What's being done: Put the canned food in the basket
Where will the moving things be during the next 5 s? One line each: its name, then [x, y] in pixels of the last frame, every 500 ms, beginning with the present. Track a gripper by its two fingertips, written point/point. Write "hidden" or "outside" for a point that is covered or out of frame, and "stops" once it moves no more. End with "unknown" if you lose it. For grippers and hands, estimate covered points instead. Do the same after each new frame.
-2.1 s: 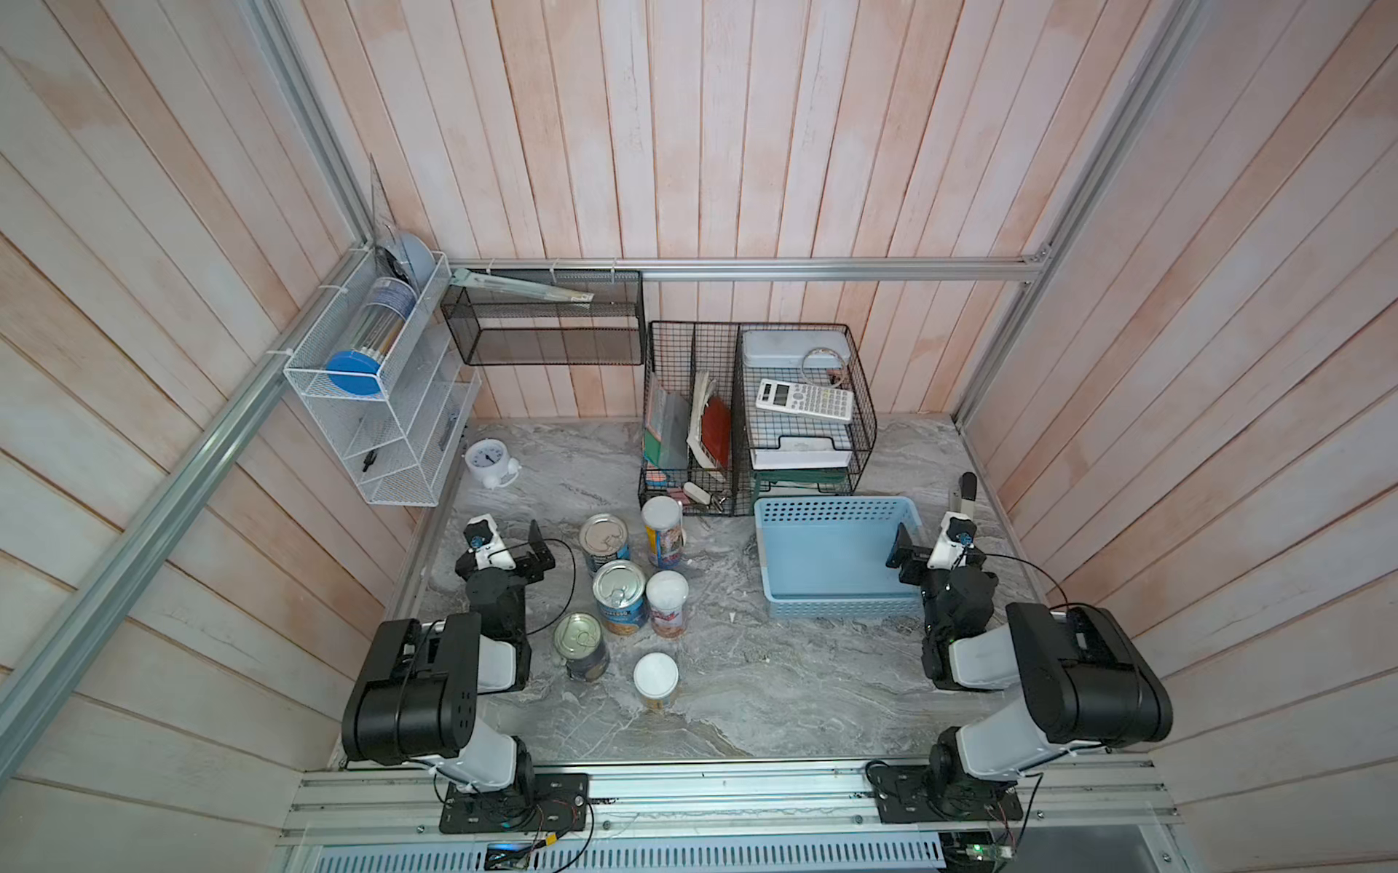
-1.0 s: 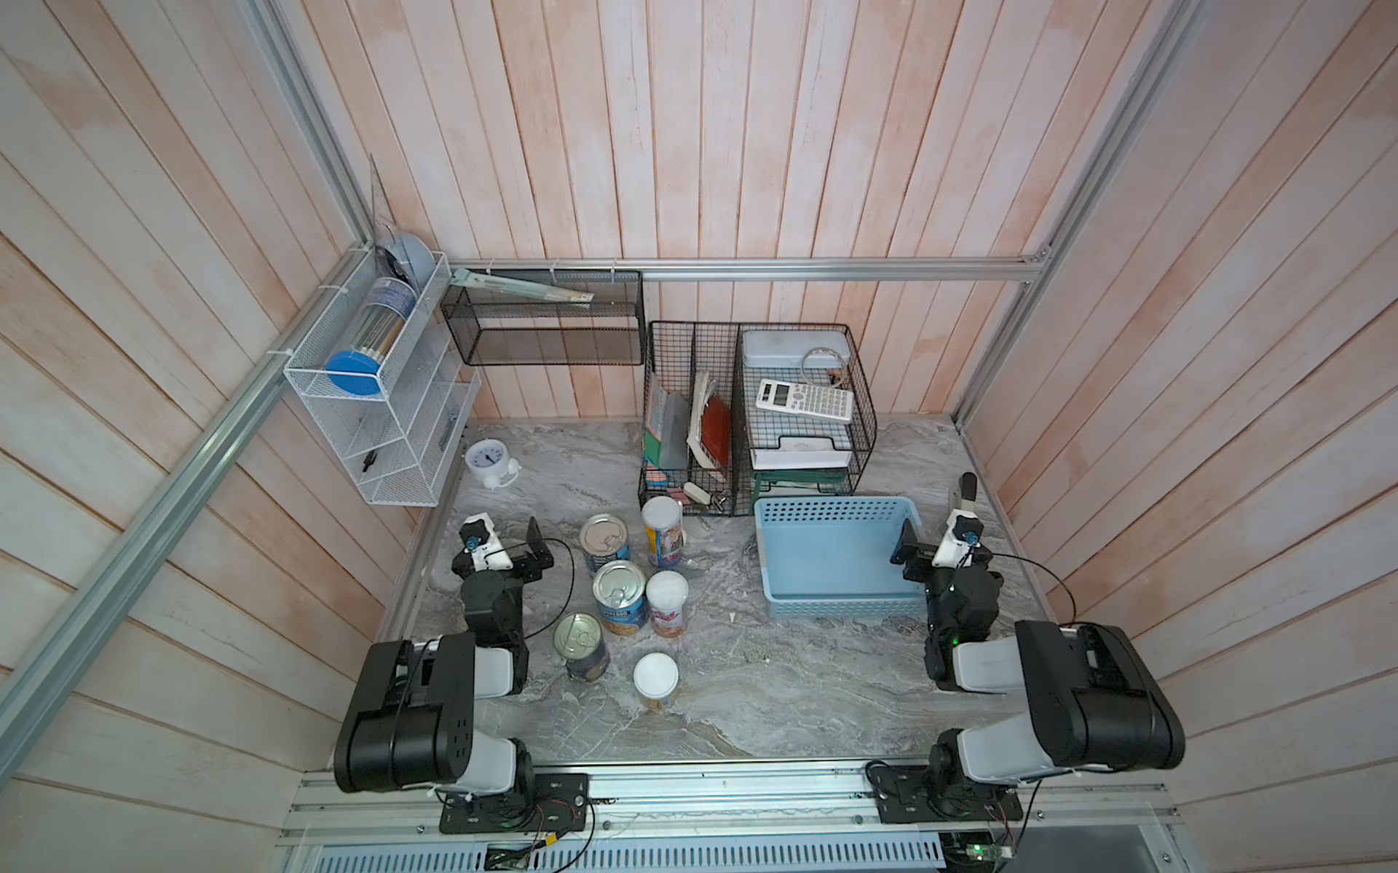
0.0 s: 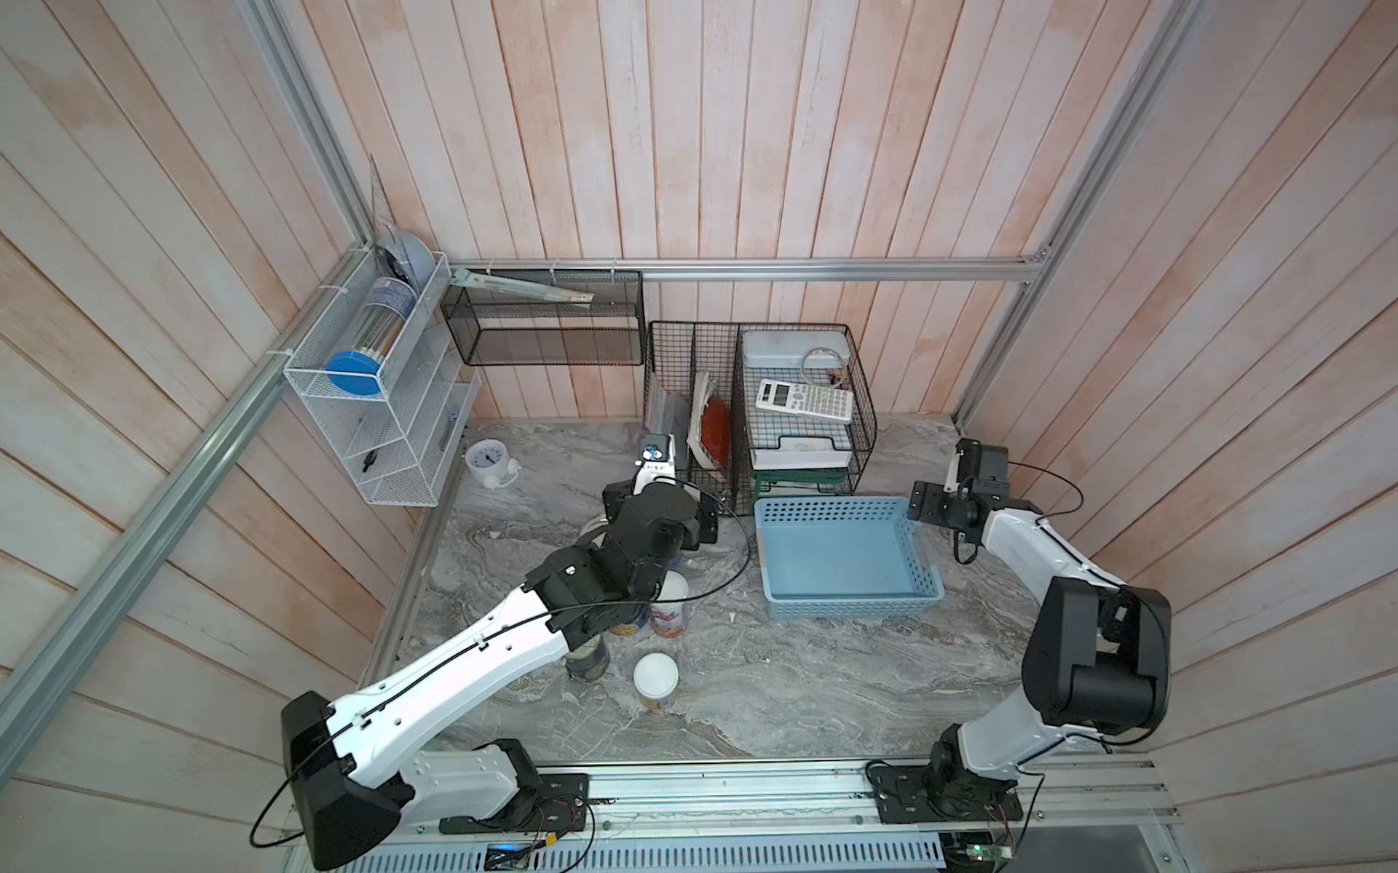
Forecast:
light blue plastic basket: [845, 554] [856, 563] [851, 563] [834, 560] [821, 575] [814, 598] [796, 609] [783, 618] [769, 614] stops
robot's left gripper: [639, 481]/[706, 485] [654, 525]/[717, 532] [651, 529]/[714, 536] [647, 532]/[709, 538] [648, 538]/[710, 545] [650, 545]/[711, 553] [648, 549]/[708, 557] [634, 552]/[695, 557] [603, 549]/[663, 545] [628, 516]/[686, 522] [636, 507]/[690, 515]
robot's right gripper: [916, 500]/[965, 510] [910, 506]/[940, 512] [898, 521]/[935, 528] [898, 544]/[913, 548] [873, 553]/[881, 552] [871, 555]/[879, 551] [821, 536]/[823, 528] [757, 541]/[756, 532] [743, 539]/[744, 505] [752, 495]/[784, 453] [771, 497]/[818, 481]

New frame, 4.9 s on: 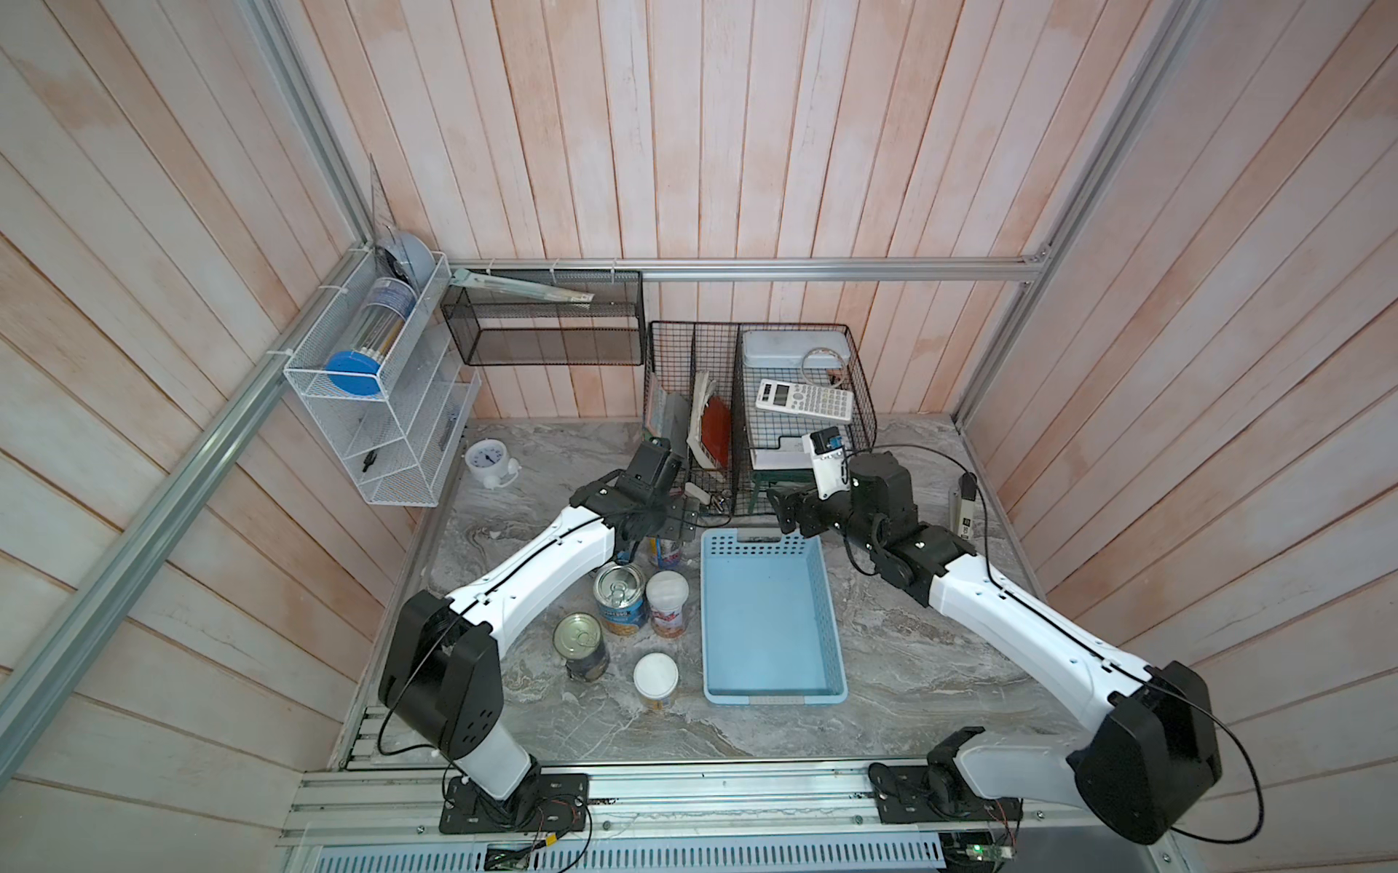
yellow can with white lid: [662, 533] [660, 534] [659, 536] [662, 519] hidden hidden hidden hidden hidden [710, 546] [710, 546]
robot's left gripper: [635, 508]/[690, 517] [643, 513]/[693, 523] [647, 515]/[684, 523] [652, 497]/[691, 508] [725, 504]/[767, 523] [704, 561]/[742, 576] [694, 529]/[733, 538] [687, 532]/[729, 541] [673, 510]/[733, 516] [643, 579]/[701, 590] [645, 581]/[700, 591]
robot's right gripper: [768, 492]/[815, 475] [774, 523]/[820, 509] [778, 538]/[824, 525] [781, 539]/[827, 525] [793, 535]/[841, 522] [806, 540]/[854, 531] [804, 541]/[851, 532] [800, 546]/[847, 537] stops

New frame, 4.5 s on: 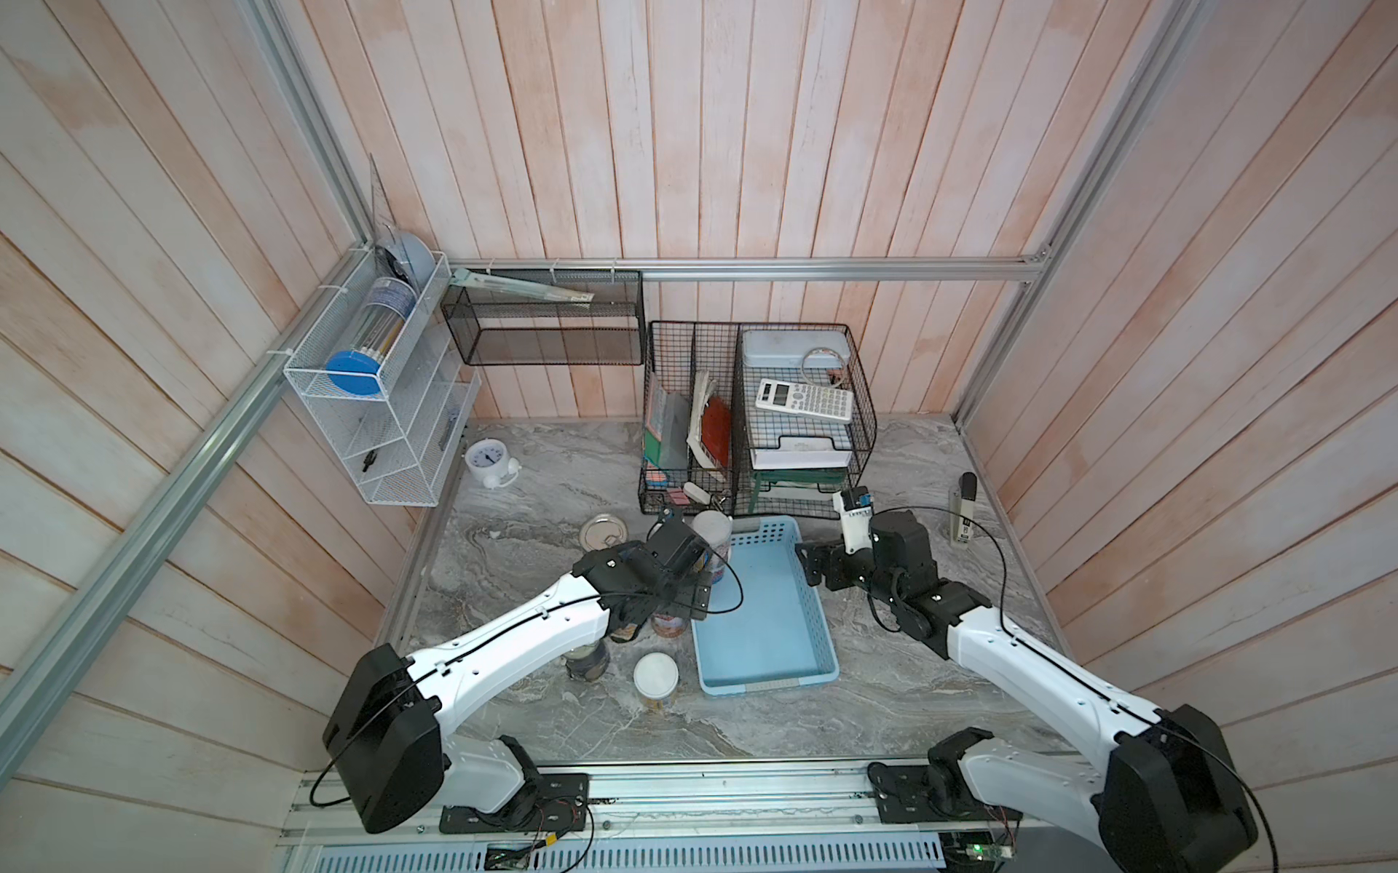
robot's left gripper: [643, 579]/[701, 590] [645, 581]/[700, 591] [652, 577]/[691, 584] [652, 577]/[692, 585] [653, 578]/[692, 586] [652, 579]/[692, 588] [653, 580]/[692, 592] [654, 563]/[694, 575] [685, 545]/[715, 555] [646, 569]/[707, 587] [640, 597]/[695, 609]
robot's right gripper: [796, 547]/[842, 537] [794, 553]/[838, 542] [801, 575]/[839, 570] [810, 612]/[832, 612] [806, 636]/[818, 638] [801, 641]/[823, 645] stops

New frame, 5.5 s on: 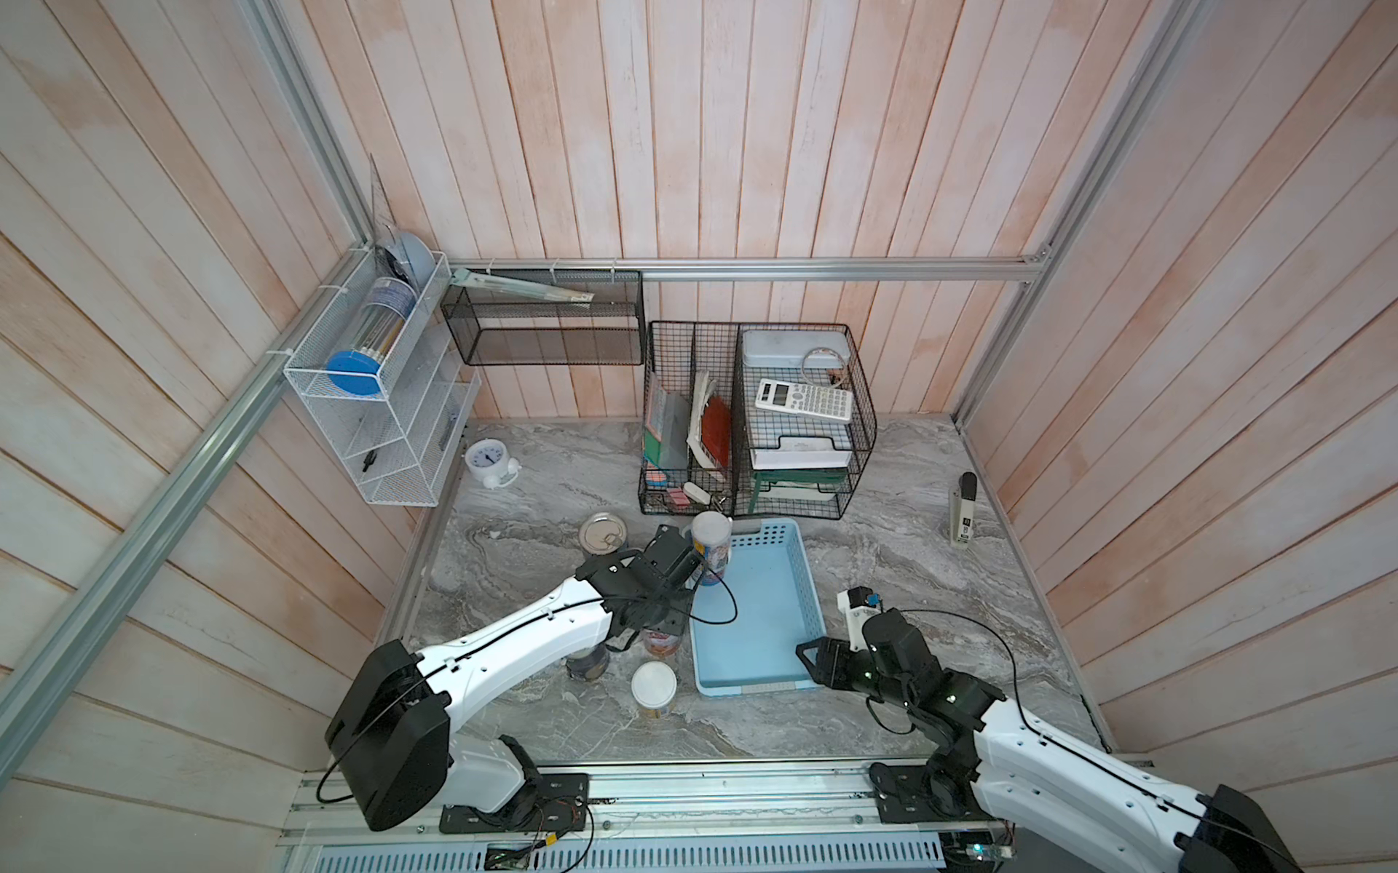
pink can with white lid: [660, 622] [666, 613] [682, 606] [694, 606] [714, 609] [708, 596] stops
robot's left gripper: [644, 603]/[682, 612] [650, 587]/[690, 598] [668, 575]/[710, 593] [689, 569]/[731, 586] [706, 579]/[744, 596] [694, 572]/[732, 583] [682, 561]/[739, 576] [607, 644]/[668, 651] [614, 668]/[672, 670] [621, 685]/[679, 689] [626, 688]/[674, 692]

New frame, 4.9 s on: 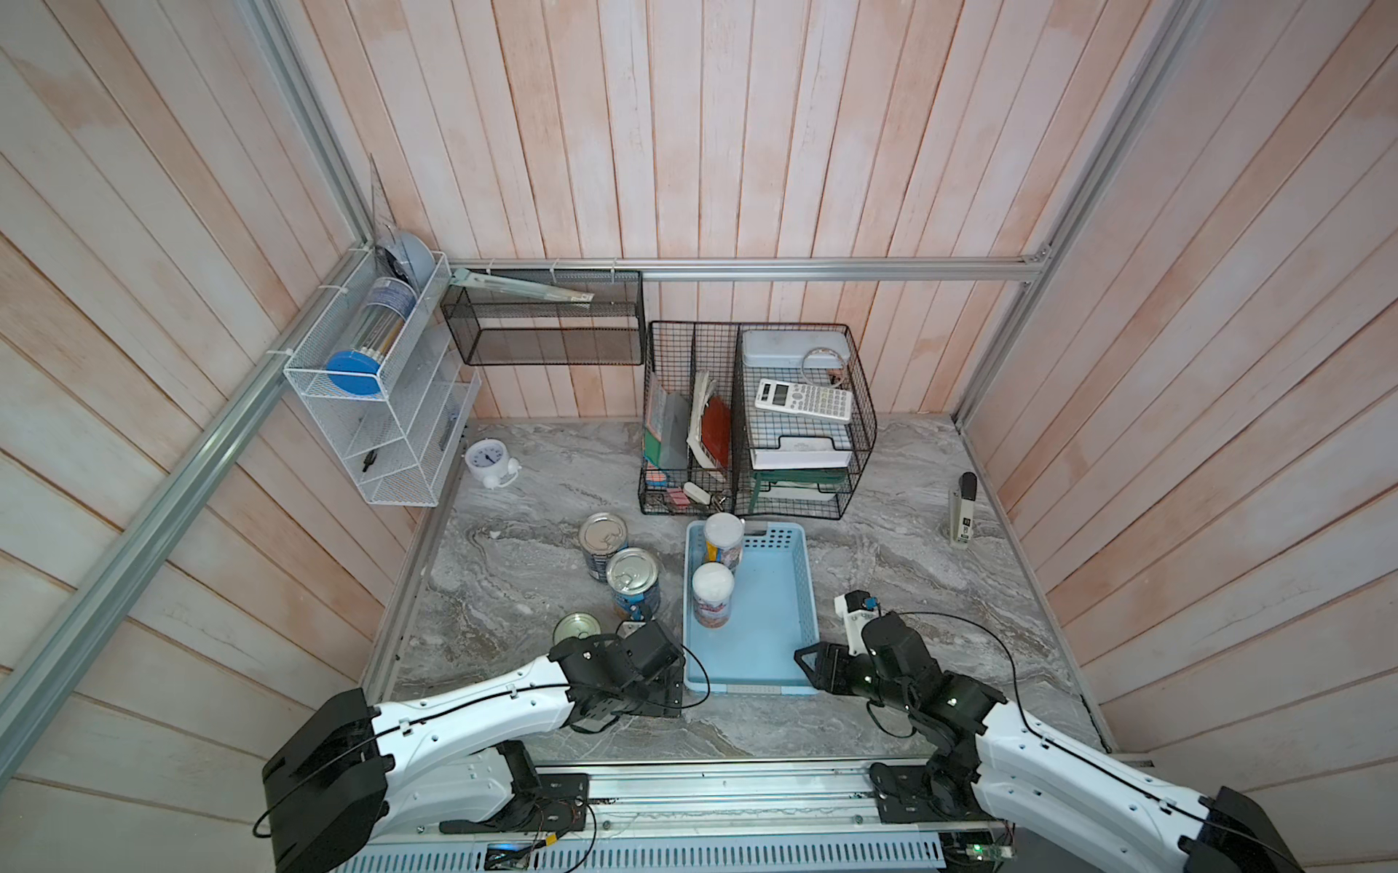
dark can with gold top: [581, 646] [581, 646] [581, 646] [581, 646] [581, 646] [581, 646] [581, 646] [590, 659] [609, 637] [642, 642] [675, 646]
robot's left gripper: [623, 689]/[678, 693] [622, 682]/[668, 685] [606, 662]/[667, 665] [554, 623]/[616, 605] [553, 644]/[610, 621] [558, 650]/[615, 628] [561, 654]/[605, 638] [564, 662]/[609, 648] [572, 631]/[622, 623] [657, 630]/[706, 639] [692, 615]/[738, 626]

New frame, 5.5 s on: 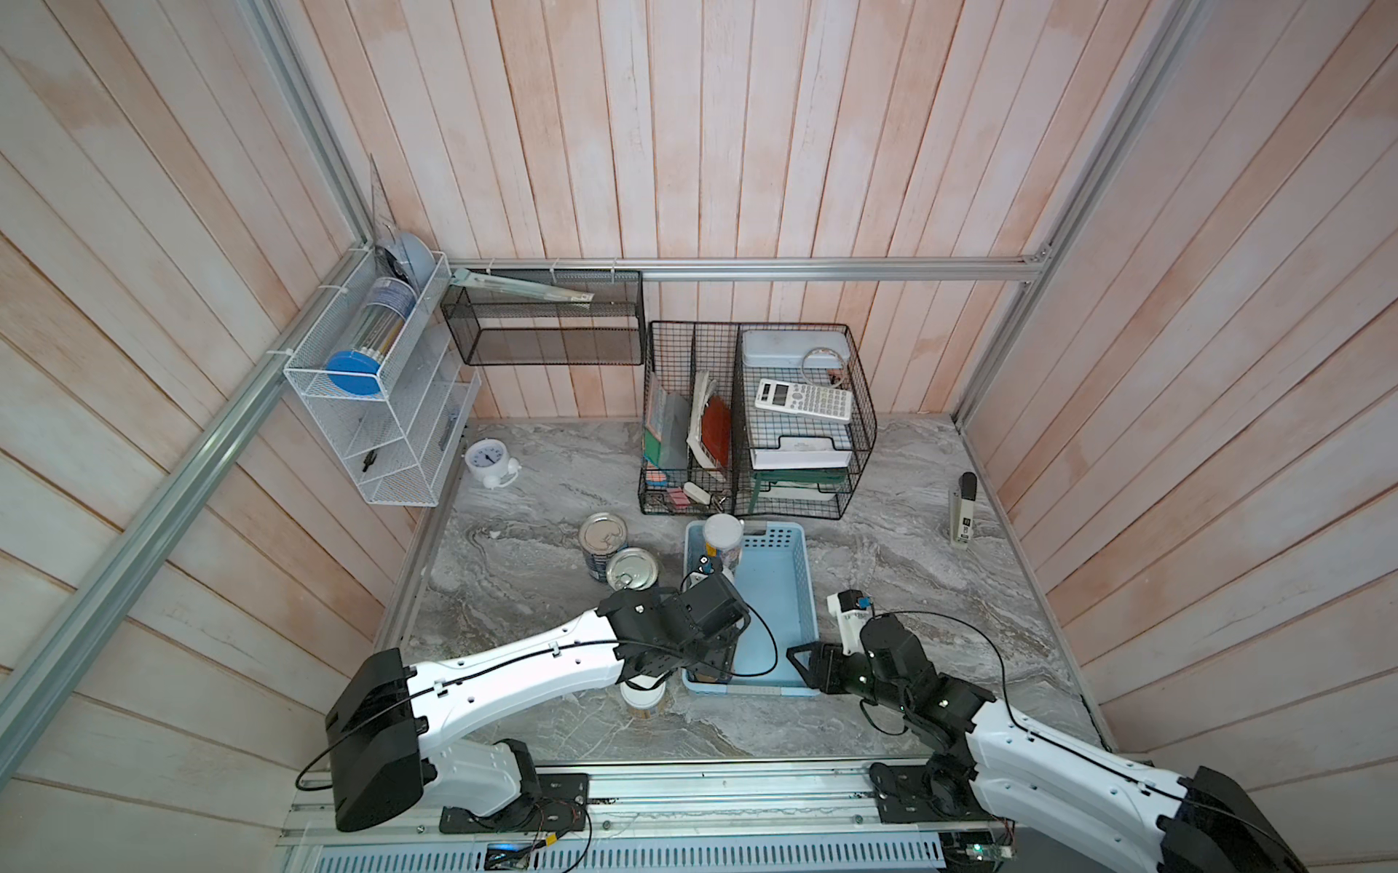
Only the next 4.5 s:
robot's left gripper: [688, 636]/[730, 649] [679, 642]/[727, 657] [676, 602]/[737, 615] [586, 538]/[644, 525] [564, 535]/[619, 517] [564, 543]/[618, 525] [587, 582]/[642, 572] [602, 582]/[657, 576] [591, 567]/[647, 557] [510, 533]/[563, 505]
robot's right gripper: [788, 653]/[810, 653] [788, 653]/[811, 653] [792, 646]/[820, 642] [764, 554]/[780, 551] [736, 562]/[751, 560] [727, 571]/[741, 569] [738, 557]/[765, 551] [747, 567]/[775, 558] [715, 582]/[742, 562] [629, 572]/[659, 538]

